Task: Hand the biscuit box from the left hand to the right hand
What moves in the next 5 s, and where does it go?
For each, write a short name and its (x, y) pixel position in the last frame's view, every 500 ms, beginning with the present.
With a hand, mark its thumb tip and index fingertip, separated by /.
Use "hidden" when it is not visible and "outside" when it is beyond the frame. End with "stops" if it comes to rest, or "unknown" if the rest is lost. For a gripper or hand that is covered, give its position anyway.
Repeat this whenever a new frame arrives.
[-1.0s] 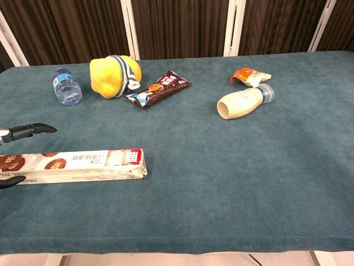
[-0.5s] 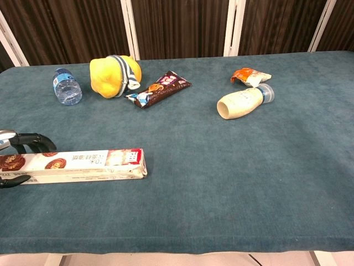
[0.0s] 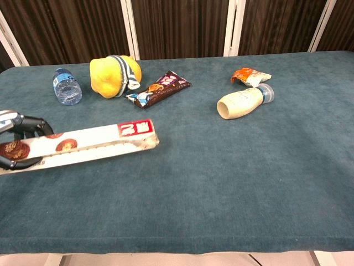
long white biscuit box: (72, 147) (115, 130) (124, 129) (123, 130) (131, 134) (128, 133) (119, 120) (160, 105) (245, 127) (266, 157) (267, 157)
left robot hand: (42, 158)/(54, 136) (81, 139)/(94, 115) (91, 138)/(105, 114) (91, 138)/(104, 114) (98, 142)/(111, 118) (96, 140)/(109, 116) (85, 125)/(99, 100) (60, 122)/(90, 58) (11, 118)/(30, 55) (17, 134)/(36, 77) (5, 134)/(25, 78)
right robot hand: outside (296, 94)/(267, 35) (228, 93)/(199, 43) (208, 127)/(181, 84) (191, 137)/(181, 114) (189, 138)/(181, 115) (184, 126)/(178, 103) (217, 105)/(211, 84) (292, 129)/(284, 108) (323, 140)/(298, 116) (350, 109)/(320, 89)

